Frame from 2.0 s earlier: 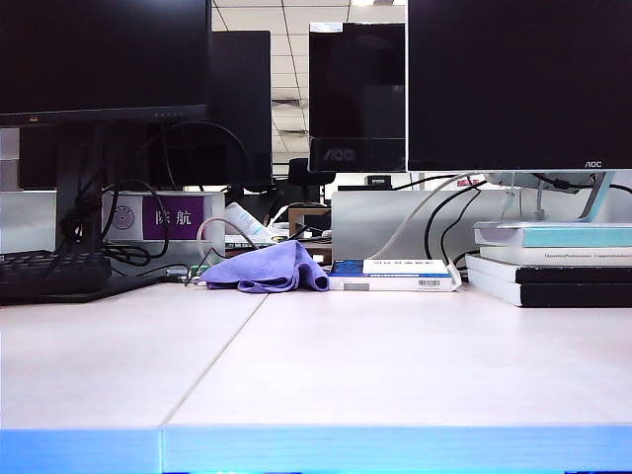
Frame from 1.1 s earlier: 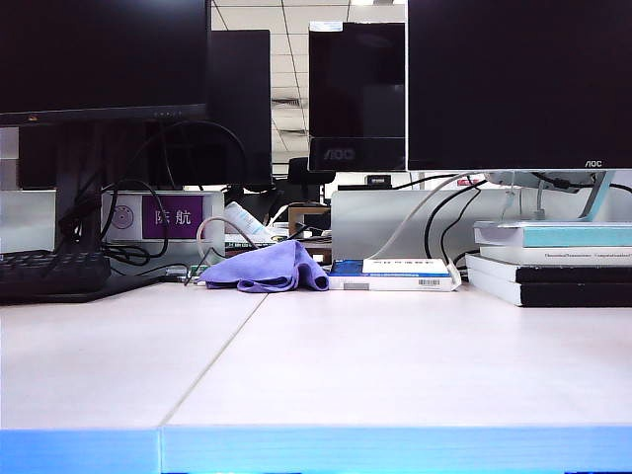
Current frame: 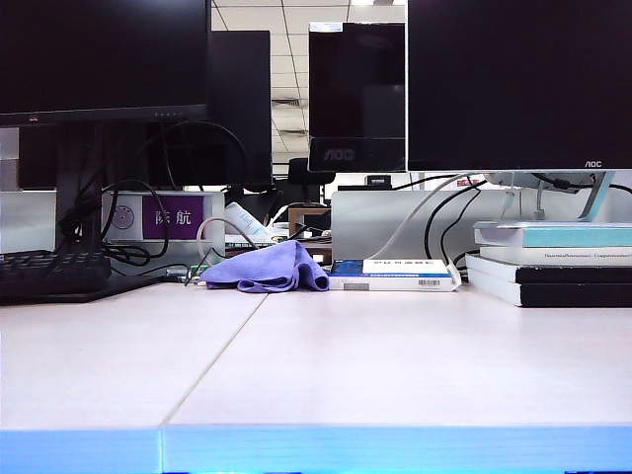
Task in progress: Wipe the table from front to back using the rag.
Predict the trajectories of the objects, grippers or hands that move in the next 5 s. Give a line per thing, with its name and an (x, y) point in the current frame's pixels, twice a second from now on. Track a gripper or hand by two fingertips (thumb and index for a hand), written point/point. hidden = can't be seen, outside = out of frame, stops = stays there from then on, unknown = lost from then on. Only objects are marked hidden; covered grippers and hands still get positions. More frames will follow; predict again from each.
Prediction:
human hand: outside outside outside outside outside (69, 25)/(5, 39) (94, 55)/(17, 99) (61, 99)/(7, 134) outside outside outside
robot's left gripper: outside outside (123, 1)/(124, 1) (191, 172)/(230, 163) (257, 222)/(284, 218) (273, 255)/(294, 253) (266, 263)/(287, 261) (274, 270)/(284, 270) (275, 272)/(276, 272) (276, 282)/(277, 282) (268, 289)/(269, 290)

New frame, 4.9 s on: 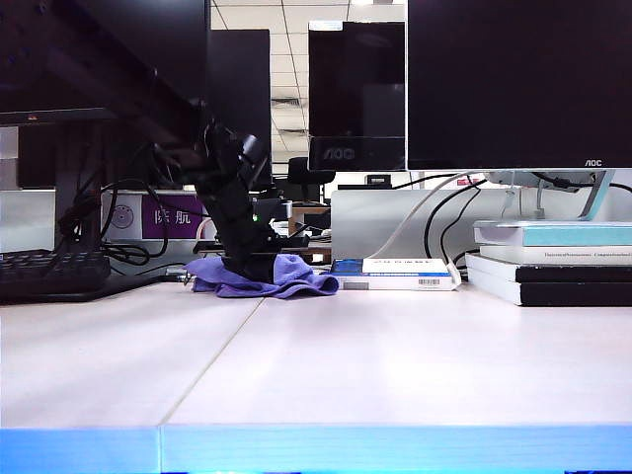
purple rag: (263, 277) (255, 280) (258, 280) (268, 280) (276, 279) (275, 280) (269, 282) (243, 290) (217, 301) (194, 317) (148, 333)
robot's left gripper: (269, 289)/(270, 289) (263, 292)/(264, 292) (269, 295)/(270, 295) (278, 298)/(279, 298) (286, 294)/(287, 294) (287, 297)/(288, 297) (277, 298)/(278, 298) (254, 305)/(256, 305) (229, 317)/(231, 317) (220, 333)/(222, 333) (152, 342)/(154, 342)

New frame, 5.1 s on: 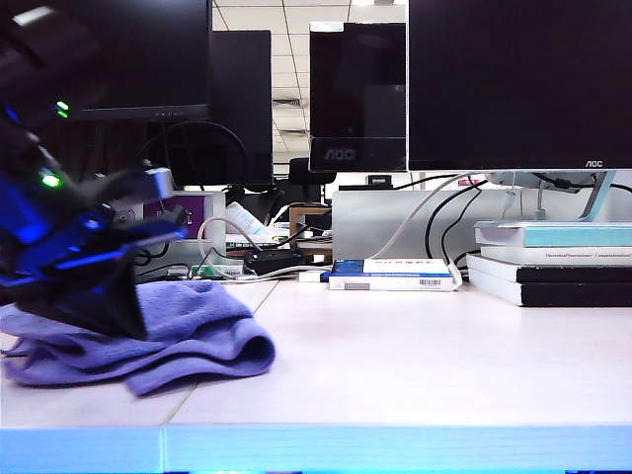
purple rag: (135, 337) (136, 349) (109, 356) (114, 358) stops
robot's left gripper: (140, 339)/(143, 339) (170, 357)/(172, 357) (117, 387)/(120, 387) (127, 346)/(144, 345) (176, 217)/(218, 211) outside outside outside (35, 83)/(36, 82) (20, 144)/(21, 143) outside
robot's right gripper: outside outside outside outside outside outside outside (577, 109)/(578, 109) (604, 192)/(605, 192) stops

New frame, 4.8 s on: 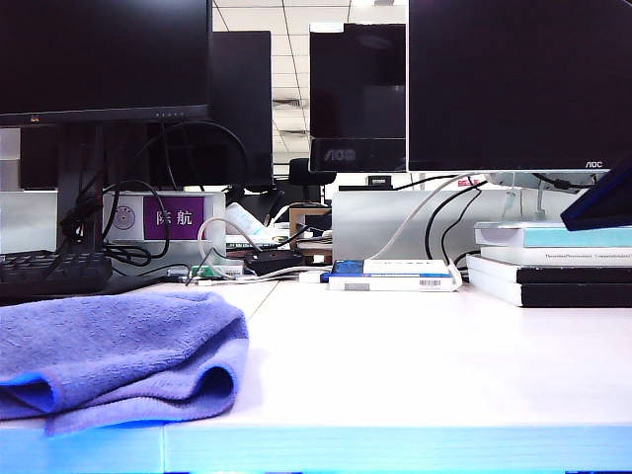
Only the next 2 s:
robot's right gripper: (606, 196)/(606, 196) (606, 196)/(606, 196) (606, 196)/(606, 196) outside outside

